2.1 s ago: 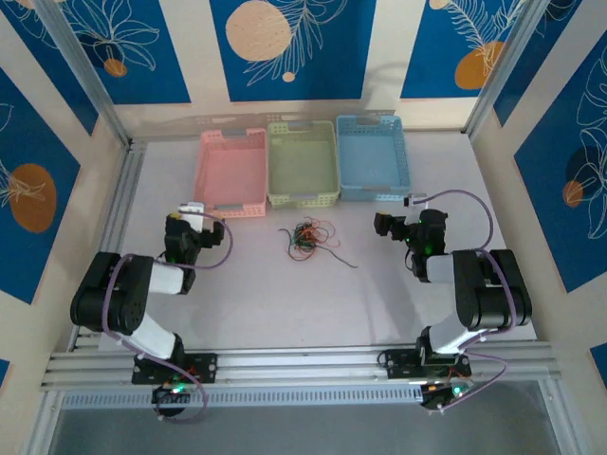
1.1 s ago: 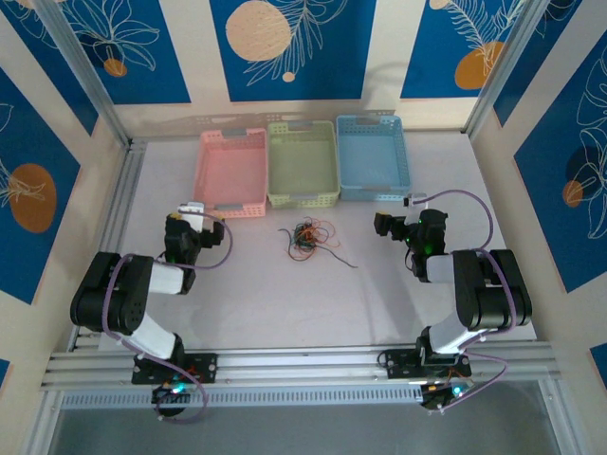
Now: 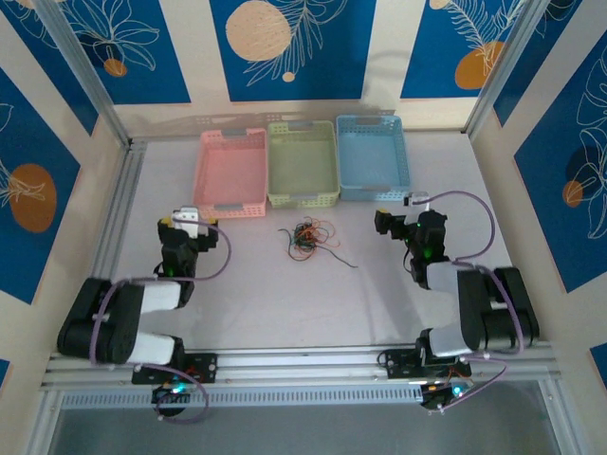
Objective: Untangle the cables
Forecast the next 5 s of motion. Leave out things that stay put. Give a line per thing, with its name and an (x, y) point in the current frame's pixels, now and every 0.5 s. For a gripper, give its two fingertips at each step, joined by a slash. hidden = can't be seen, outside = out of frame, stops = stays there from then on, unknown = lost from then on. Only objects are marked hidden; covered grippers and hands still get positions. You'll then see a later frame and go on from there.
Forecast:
tangled cable bundle: (307, 239) (307, 239) (307, 239) (307, 239) (307, 239) (307, 239) (307, 239) (307, 239) (308, 243) (305, 255) (300, 259)
orange cable: (312, 238) (312, 238) (312, 238) (312, 238) (312, 238) (312, 238) (312, 238) (312, 238) (313, 242) (309, 255) (302, 261)
robot's left gripper: (174, 217)/(209, 218) (166, 200)/(200, 192) (176, 240)/(207, 234) (179, 247)/(210, 241) (179, 247)/(210, 241) (175, 246)/(206, 241) (175, 246)/(206, 241) (176, 246)/(206, 241) (178, 247)/(208, 242) (200, 246)/(224, 244) (237, 267)/(260, 268)
robot's right gripper: (382, 209)/(414, 208) (394, 195)/(424, 200) (358, 198)/(379, 204) (323, 219)/(340, 223) (321, 225)/(336, 230) (319, 228)/(327, 230) (320, 229)/(324, 230) (318, 231)/(322, 232) (319, 232)/(319, 232) (302, 247)/(302, 247) (303, 245)/(303, 245)

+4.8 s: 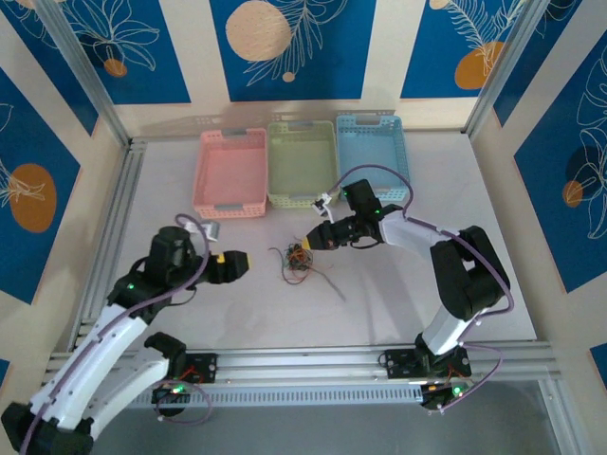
tangled cable bundle: (300, 260) (300, 259) (301, 259) (303, 257) (303, 257) (303, 257) (300, 255) (293, 247) (240, 281) (227, 287) (278, 257)
orange cable: (302, 262) (302, 261) (303, 261) (304, 260) (304, 260) (304, 260) (303, 258) (290, 251) (238, 288) (230, 292) (278, 262)
robot's left gripper: (227, 258)/(249, 258) (249, 271)/(271, 272) (261, 273)/(281, 274) (265, 271)/(283, 272) (274, 267)/(287, 267) (280, 270)/(284, 270) (269, 258)/(270, 258) (231, 256)/(232, 256) (203, 253)/(204, 253) (217, 249)/(218, 249) (258, 217)/(259, 217)
robot's right gripper: (303, 246)/(303, 246) (303, 244)/(303, 244) (303, 243)/(304, 243) (305, 240)/(305, 240) (305, 240)/(305, 240) (305, 240)/(305, 240) (308, 238)/(308, 238) (334, 228)/(334, 228) (350, 224)/(351, 225) (337, 226)/(337, 227) (306, 239)/(318, 238)

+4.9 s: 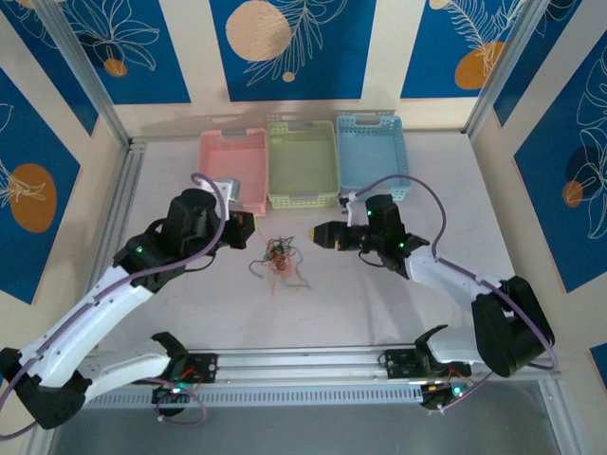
tangled cable bundle: (279, 257) (275, 261) (272, 263) (270, 260) (271, 258) (271, 258) (272, 260) (276, 249) (296, 265) (285, 265) (285, 265)
orange cable: (279, 262) (274, 268) (270, 272) (267, 270) (267, 269) (267, 268) (269, 267) (273, 253) (292, 268) (279, 267) (278, 268)
robot's left gripper: (254, 218)/(254, 218) (273, 228)/(274, 228) (269, 237)/(270, 237) (267, 235)/(267, 235) (266, 235)/(266, 235) (265, 233)/(266, 233) (264, 231)/(264, 231) (269, 200)/(270, 201) (285, 213)/(286, 214) (286, 224)/(286, 225) (282, 219)/(283, 220)
robot's right gripper: (310, 234)/(320, 234) (307, 255)/(319, 257) (288, 276)/(299, 278) (278, 283)/(289, 283) (269, 277)/(280, 274) (269, 283)/(278, 279) (274, 285)/(279, 284) (282, 275)/(292, 268) (314, 235)/(325, 220) (303, 251)/(308, 234) (290, 264)/(295, 246)

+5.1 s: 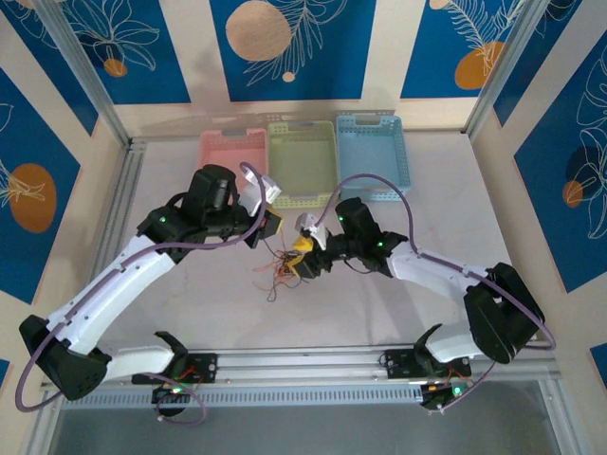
tangled cable bundle: (286, 265) (281, 259) (292, 243) (310, 222) (325, 218) (336, 220) (345, 222) (354, 227) (362, 233) (347, 233) (340, 233)
orange cable: (280, 268) (276, 262) (287, 240) (292, 218) (289, 213) (279, 211) (267, 210) (263, 214) (271, 221) (278, 232) (285, 235)
robot's left gripper: (281, 219)/(282, 220) (276, 214)/(277, 215) (263, 207)/(263, 208) (228, 196)/(229, 197) (207, 191)/(207, 191) (149, 186)/(150, 186) (114, 191)/(115, 191) (99, 195)/(100, 194) (108, 189)/(109, 189) (222, 189)/(223, 189) (238, 204)/(259, 210)
robot's right gripper: (290, 265)/(294, 247) (292, 257)/(293, 255) (308, 244)/(308, 243) (349, 218)/(349, 218) (363, 219)/(363, 219) (377, 219)/(377, 219) (381, 221)/(382, 221) (390, 227)/(391, 227) (401, 233)/(401, 233) (371, 229)/(372, 229) (365, 228)/(365, 228)

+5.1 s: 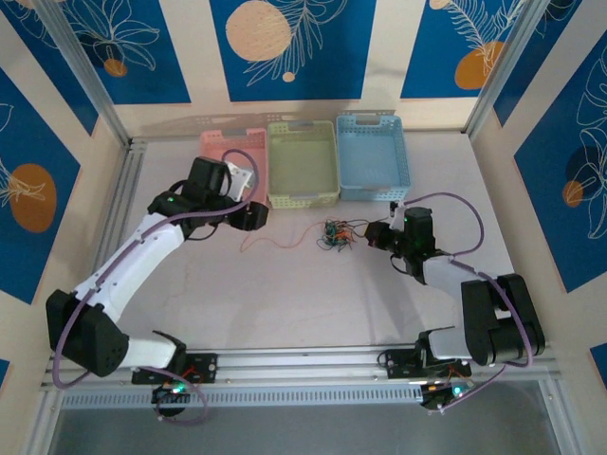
tangled cable bundle: (340, 233) (343, 232) (344, 232) (344, 232) (344, 231) (344, 231) (339, 224) (330, 219) (322, 217) (314, 217) (315, 219)
orange cable: (286, 235) (285, 233) (284, 232) (284, 231) (284, 230) (284, 230) (281, 225) (273, 221) (260, 220) (246, 218) (241, 217)
robot's left gripper: (245, 207)/(266, 214) (291, 225)/(308, 236) (301, 225)/(318, 235) (310, 219)/(325, 228) (313, 220)/(322, 226) (312, 222)/(318, 226) (308, 220)/(309, 221) (295, 207)/(296, 207) (255, 195)/(256, 196) (225, 199)/(225, 199) (204, 201)/(205, 201)

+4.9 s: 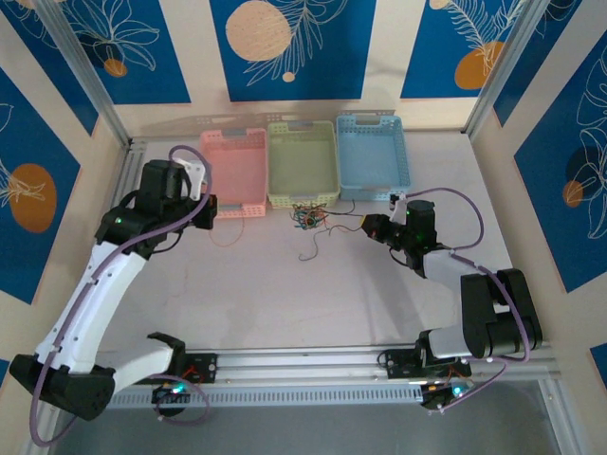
tangled cable bundle: (312, 218) (325, 221) (337, 223) (349, 225) (359, 221) (368, 218) (371, 216) (371, 216) (371, 216) (363, 216) (349, 225)
orange cable: (242, 217) (236, 216) (230, 216) (219, 217) (182, 226) (146, 234) (165, 238) (221, 237) (247, 244) (251, 250) (253, 252)
robot's left gripper: (211, 202)/(212, 202) (185, 202)/(185, 202) (169, 202)/(170, 202) (156, 200)/(157, 200) (146, 198)/(147, 198) (105, 186)/(106, 185) (143, 180)/(144, 180) (187, 174)/(188, 175) (215, 210)/(216, 210) (225, 212)/(226, 212) (229, 213)/(230, 213)
robot's right gripper: (364, 220)/(364, 220) (374, 222)/(374, 223) (385, 226)/(385, 227) (394, 231)/(395, 231) (395, 231)/(395, 231) (410, 240)/(410, 240) (411, 241)/(411, 241) (411, 241)/(411, 241) (410, 241)/(410, 241) (396, 237)/(396, 237) (340, 259)/(341, 260)

